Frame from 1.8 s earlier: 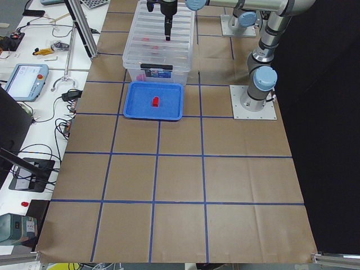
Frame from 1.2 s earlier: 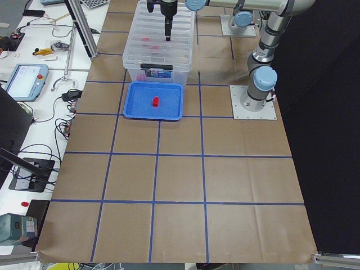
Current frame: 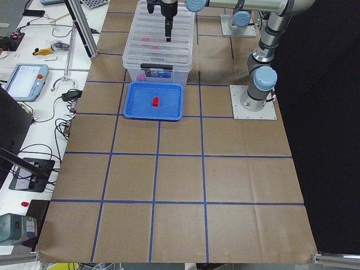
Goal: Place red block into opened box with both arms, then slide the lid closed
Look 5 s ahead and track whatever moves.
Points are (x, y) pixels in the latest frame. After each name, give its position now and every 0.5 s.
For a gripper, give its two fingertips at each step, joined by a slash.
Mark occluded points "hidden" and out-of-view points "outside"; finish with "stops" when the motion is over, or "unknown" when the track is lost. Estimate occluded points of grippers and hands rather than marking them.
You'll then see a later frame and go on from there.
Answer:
clear ribbed box lid: (161, 30) (162, 29) (162, 28) (163, 24) (163, 21) (163, 18) (164, 15) (164, 12) stops
robot's left gripper: (169, 42)/(170, 31) (169, 43)/(171, 32) (168, 43)/(172, 32) (167, 46)/(174, 36) (161, 55)/(175, 48) (154, 70)/(171, 68) (147, 81)/(163, 82) (147, 91)/(162, 92) (148, 98)/(162, 99) (149, 101)/(162, 102) (152, 102)/(157, 102)
robot's right gripper: (173, 5)/outside (173, 6)/outside (173, 5)/outside (173, 2)/outside outside outside outside outside outside outside outside

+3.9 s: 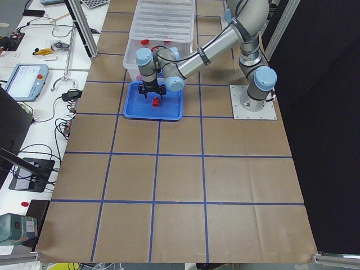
red block: (156, 101) (155, 100) (153, 99) (154, 94) (158, 81) (163, 67) (163, 62) (164, 56) (164, 54) (165, 60) hidden
robot's left gripper: (148, 97)/(162, 98) (148, 101)/(162, 101) (152, 102)/(158, 103) (152, 95)/(158, 95) (158, 76)/(164, 76) (161, 68)/(168, 67) (161, 52)/(167, 52) (162, 48)/(168, 47) (163, 57)/(168, 56) (164, 66)/(169, 65) (162, 71)/(167, 70)

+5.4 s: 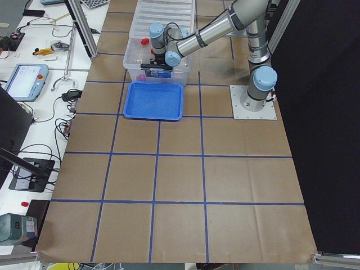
robot's left gripper: (160, 71)/(168, 71) (155, 64)/(169, 63) (157, 49)/(171, 46) (160, 40)/(175, 35) (159, 36)/(172, 29) (155, 34)/(163, 25) (161, 38)/(164, 27) (165, 40)/(167, 30) stops

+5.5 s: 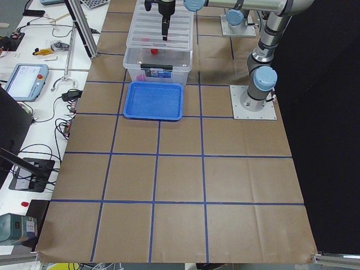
clear ribbed box lid: (163, 16) (163, 19) (162, 22) (162, 25) (162, 28) (161, 29) stops
robot's right gripper: outside outside outside outside (177, 2)/outside outside outside outside outside stops

